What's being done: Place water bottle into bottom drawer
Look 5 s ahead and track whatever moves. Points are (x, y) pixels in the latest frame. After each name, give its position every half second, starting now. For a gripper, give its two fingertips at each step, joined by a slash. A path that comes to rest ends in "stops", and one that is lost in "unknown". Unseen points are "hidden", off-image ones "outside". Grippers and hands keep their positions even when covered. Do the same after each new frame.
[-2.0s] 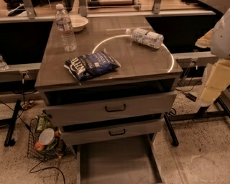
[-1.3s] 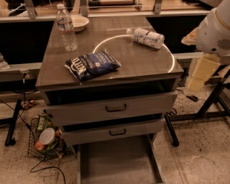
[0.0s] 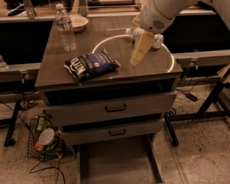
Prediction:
clear water bottle with red-striped label: (66, 29) (66, 29) (66, 29) (66, 29) (66, 29) (66, 29) (65, 29) (63, 28) (67, 24) (77, 21) (95, 22)
blue chip bag: (92, 66) (92, 66) (92, 66) (89, 65) (82, 63) stops
robot gripper with yellow fingers: (133, 64)/(133, 22) (114, 63)/(116, 25) (95, 59)/(100, 24) (81, 54)/(88, 22) (68, 50)/(75, 21) (60, 43)/(68, 19) (52, 38)/(62, 18) (52, 34)/(59, 23) (57, 31)/(63, 19) (67, 30)/(73, 16) (84, 31)/(90, 17)

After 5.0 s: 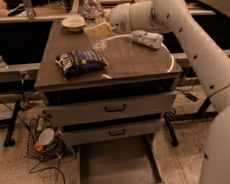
clear water bottle with red-striped label: (95, 22) (96, 24) (102, 27) (115, 43) (123, 50) (128, 75) (135, 101) (134, 111) (130, 122) (126, 133) (123, 141)
robot gripper with yellow fingers: (84, 31)/(90, 17) (86, 33)/(91, 18) (91, 38)/(97, 22) (103, 55)/(109, 36) (109, 62)/(116, 41) (115, 86)/(122, 66) (123, 111)/(130, 91) (122, 120)/(129, 101) (119, 130)/(126, 113) (116, 138)/(123, 124) (114, 145)/(121, 132)

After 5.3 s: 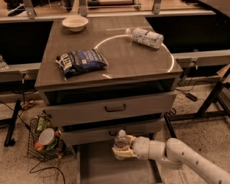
clear water bottle with red-striped label: (121, 146) (124, 148) (126, 151) (132, 154) (134, 155) (131, 154) (129, 154) (126, 155) (119, 156) (111, 158) (108, 162)
robot gripper with yellow fingers: (113, 149)/(119, 138) (116, 152)/(121, 141) (119, 155)/(124, 143) (126, 158)/(130, 147) (128, 160)/(131, 148) (126, 160)/(129, 149) (124, 160)/(127, 149) (125, 163)/(128, 149) (127, 171)/(131, 147) (130, 176)/(135, 146) (134, 176)/(140, 145)

